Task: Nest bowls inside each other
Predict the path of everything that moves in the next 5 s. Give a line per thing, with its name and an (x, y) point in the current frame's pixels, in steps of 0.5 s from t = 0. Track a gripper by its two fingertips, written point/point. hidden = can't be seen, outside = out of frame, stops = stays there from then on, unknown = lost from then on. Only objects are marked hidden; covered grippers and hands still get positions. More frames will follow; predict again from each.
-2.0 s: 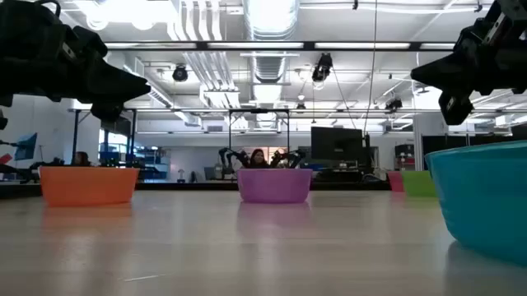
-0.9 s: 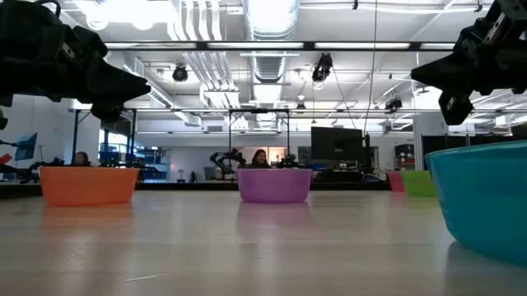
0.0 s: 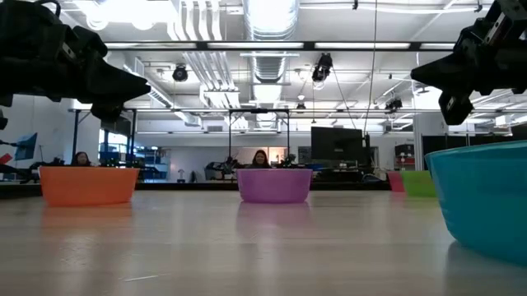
robot's left gripper: (149, 100)/(146, 96) (149, 100)/(146, 96) (149, 97)/(147, 93) (153, 81)/(151, 77) (151, 56)/(148, 49) (130, 1)/outside outside (218, 120)/(218, 121) (212, 115)/(213, 117) (215, 106)/(216, 108) (221, 96)/(223, 97)
robot's right gripper: (411, 75)/(411, 75) (411, 55)/(411, 55) (403, 59)/(403, 60) (359, 4)/(359, 4) (252, 16)/(252, 16) (241, 71)/(241, 71) (267, 108)/(267, 108) (312, 120)/(312, 120) (338, 113)/(338, 113) (373, 73)/(373, 73) (373, 47)/(373, 47)

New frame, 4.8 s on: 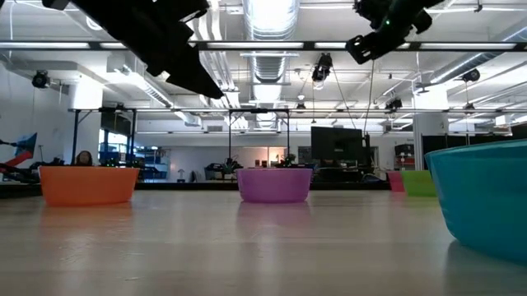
pink bowl: (411, 182) (411, 182) (411, 182) (411, 182) (411, 182) (411, 182) (411, 182) (411, 182) hidden (425, 161) (404, 134)
robot's right gripper: (372, 57)/(372, 57) (369, 77)/(369, 77) (391, 136)/(391, 136) (390, 156)/(390, 156) (403, 157)/(404, 157) (399, 156)/(407, 156) (403, 166)/(411, 166) (404, 176)/(411, 176) (408, 176)/(408, 176) (411, 163)/(411, 163) (385, 108)/(385, 108)

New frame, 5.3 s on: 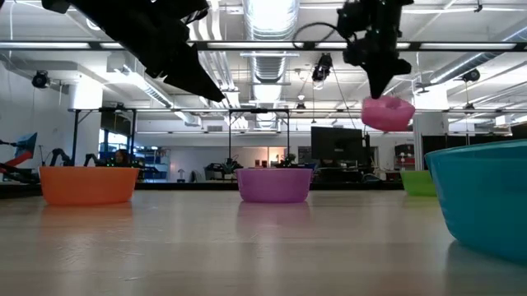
pink bowl: (388, 113) (337, 82) (263, 18) (249, 58) (253, 97) (266, 123) (269, 135) (271, 163) (272, 180) stops
robot's left gripper: (223, 98)/(224, 99) (220, 103)/(219, 104) (180, 104)/(180, 105) (152, 90)/(153, 89) (155, 89)/(156, 88) stops
robot's right gripper: (373, 99)/(373, 99) (333, 54)/(333, 54) outside (285, 45)/(285, 45) (288, 88)/(288, 88) (298, 114)/(298, 114) (298, 121)/(298, 121) (300, 165)/(300, 165) (300, 165)/(298, 165) (303, 161)/(296, 160) (302, 70)/(298, 69)

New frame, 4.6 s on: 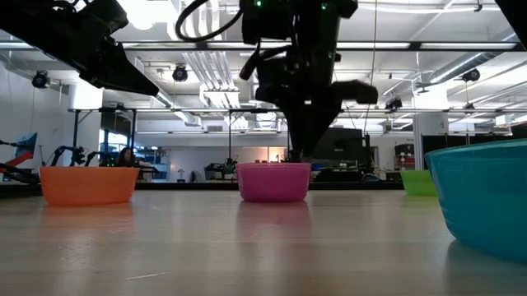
teal bowl: (520, 201) (520, 201) (520, 201) (520, 201) (520, 201) (520, 201) (520, 201) (520, 201) (520, 201) (525, 199) (524, 134)
robot's left gripper: (157, 91)/(158, 90) (159, 88)/(159, 86) (160, 86)/(160, 85) (162, 81)/(162, 80) (164, 77)/(164, 75) (166, 78)/(166, 76) (171, 72)/(171, 70) stops
robot's right gripper: (305, 153)/(297, 152) (305, 49)/(301, 49) outside outside outside (423, 24)/(404, 31) (427, 100)/(409, 103) (456, 142)/(434, 145) (465, 174)/(442, 175) (463, 188)/(458, 188) (464, 146)/(464, 146)

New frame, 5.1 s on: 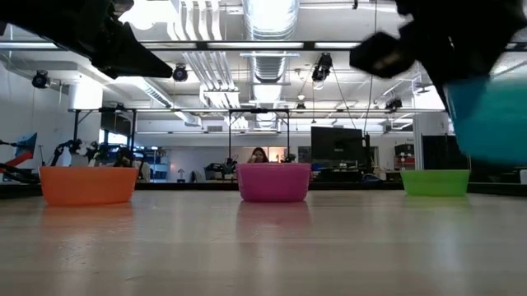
teal bowl: (524, 120) (471, 45) (386, 20) (298, 65) (281, 96) (274, 120) (269, 142) (272, 159) (272, 165) (274, 168) (275, 172)
robot's left gripper: (171, 72)/(171, 70) (171, 72)/(171, 70) (172, 75)/(172, 73) (173, 86)/(173, 85) stops
robot's right gripper: (459, 113)/(458, 113) outside (340, 29)/(340, 29) (281, 72)/(281, 72) (279, 104)/(279, 104) (288, 137)/(288, 137) (281, 145)/(281, 145) (286, 160)/(286, 160) (283, 163)/(283, 163) (284, 164)/(285, 164) (281, 148)/(285, 151)

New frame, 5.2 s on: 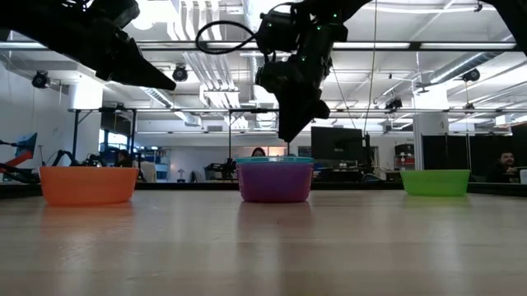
orange bowl: (89, 186) (89, 186) (89, 186) (89, 186) (89, 186) (89, 186) (89, 186) (89, 186) (91, 186) (92, 186) (101, 183)
robot's left gripper: (175, 85)/(175, 85) (175, 85)/(175, 85) (173, 92)/(172, 91) (183, 81)/(182, 79) (142, 92)/(140, 92) (130, 102)/(126, 102) (127, 148)/(122, 148) (131, 163)/(126, 163) (131, 178)/(126, 178) (122, 185)/(118, 186) (122, 184)/(122, 184)
robot's right gripper: (281, 139)/(285, 141) (285, 127)/(287, 129) (304, 74)/(306, 77) (325, 5)/(325, 12) outside outside/(342, 3) (349, 19)/(347, 24) (351, 26)/(349, 30) (347, 28)/(345, 32) stops

